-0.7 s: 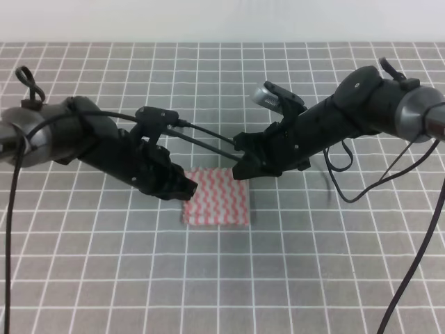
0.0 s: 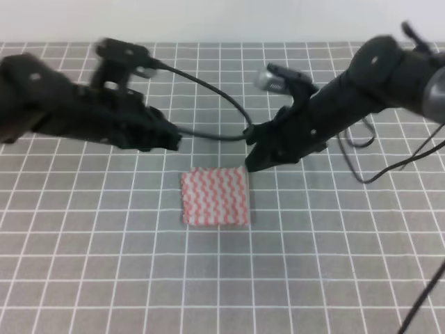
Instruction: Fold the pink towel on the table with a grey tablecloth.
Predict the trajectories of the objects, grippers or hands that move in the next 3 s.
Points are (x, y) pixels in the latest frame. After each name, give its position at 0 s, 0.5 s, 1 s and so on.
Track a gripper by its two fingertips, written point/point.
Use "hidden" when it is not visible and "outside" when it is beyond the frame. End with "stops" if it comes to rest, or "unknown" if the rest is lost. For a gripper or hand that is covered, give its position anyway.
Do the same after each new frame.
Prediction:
left gripper: (181, 136)/(177, 149) (72, 174)/(78, 186) (15, 222)/(27, 234) (6, 273)/(17, 282) stops
right gripper: (247, 168)/(245, 135) (317, 172)/(315, 155) outside outside outside outside outside

